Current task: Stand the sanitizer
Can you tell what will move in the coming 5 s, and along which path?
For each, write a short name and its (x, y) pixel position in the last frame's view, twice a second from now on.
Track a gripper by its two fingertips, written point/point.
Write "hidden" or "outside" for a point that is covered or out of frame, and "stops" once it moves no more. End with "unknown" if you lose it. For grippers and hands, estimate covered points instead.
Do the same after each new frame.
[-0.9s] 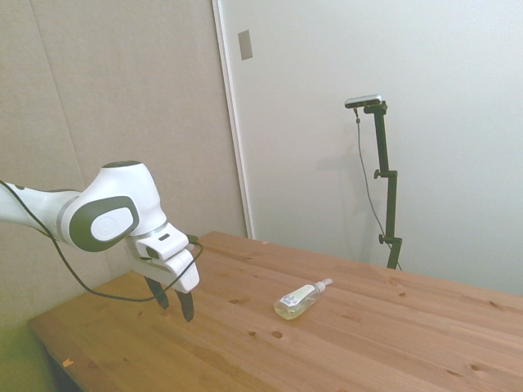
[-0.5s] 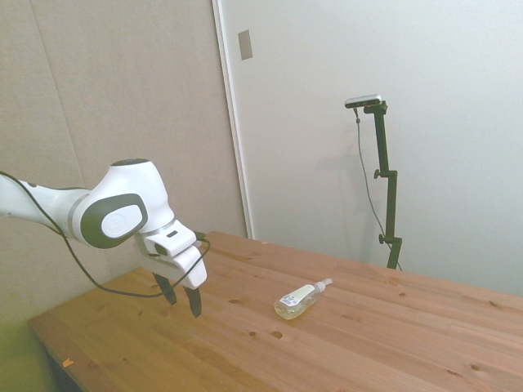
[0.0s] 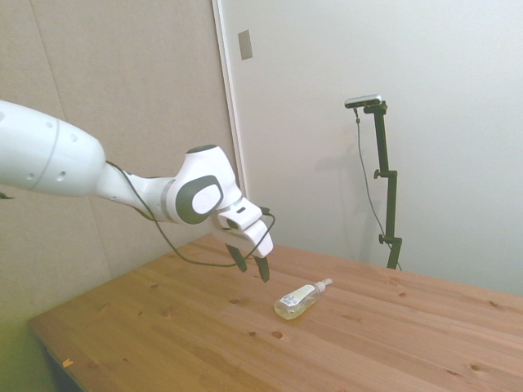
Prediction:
clear sanitizer pump bottle: (300, 301) (300, 301) (300, 301) (300, 301) (300, 301) (299, 301) (294, 296) (283, 286) (271, 276) (272, 268) (272, 265)
gripper: (268, 277)/(248, 267) (307, 268)/(289, 259) (323, 278)/(304, 268) (332, 286)/(313, 275) (332, 290)/(313, 278) (332, 288)/(318, 280) (324, 287)/(318, 283) (308, 261)/(307, 260) (287, 245)/(287, 245) (286, 237)/(286, 237) (273, 236)/(273, 236)

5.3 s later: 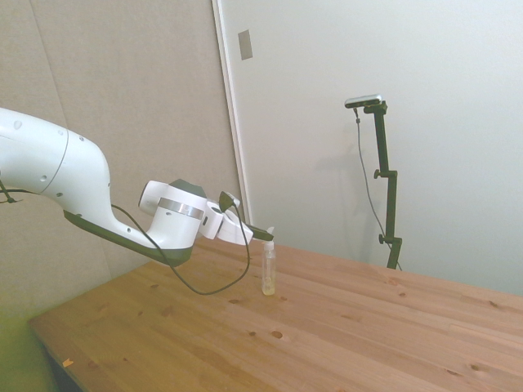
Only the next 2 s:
gripper: (269, 236)/(269, 236) (268, 237)/(267, 236) (267, 243)/(261, 238) (263, 250)/(254, 241) (250, 258)/(239, 249)

